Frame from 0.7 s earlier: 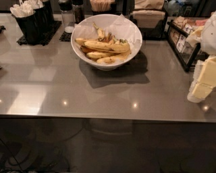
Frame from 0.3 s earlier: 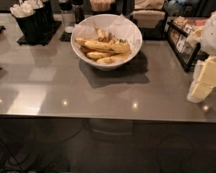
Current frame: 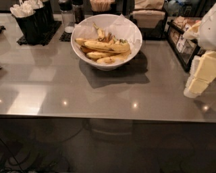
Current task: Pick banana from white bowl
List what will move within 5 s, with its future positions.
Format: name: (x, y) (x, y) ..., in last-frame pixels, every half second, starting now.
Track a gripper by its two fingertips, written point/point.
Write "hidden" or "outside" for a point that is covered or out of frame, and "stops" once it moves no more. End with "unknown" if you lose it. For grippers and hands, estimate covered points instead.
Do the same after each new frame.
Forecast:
robot gripper: (189, 95)/(184, 36) (163, 73)/(157, 25) (151, 62)/(148, 19) (147, 57)/(147, 16) (136, 53)/(138, 19) (126, 52)/(129, 25) (123, 52)/(127, 26) (115, 57)/(118, 33) (108, 62)/(109, 41) (106, 60)/(108, 43) (105, 58)/(108, 44)

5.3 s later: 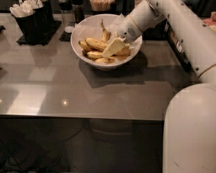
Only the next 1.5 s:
yellow spotted banana: (108, 47) (108, 45) (117, 41) (125, 36)
robot gripper: (105, 56)/(108, 43) (106, 53)/(108, 42) (115, 51)/(113, 41) (123, 50)/(117, 40)

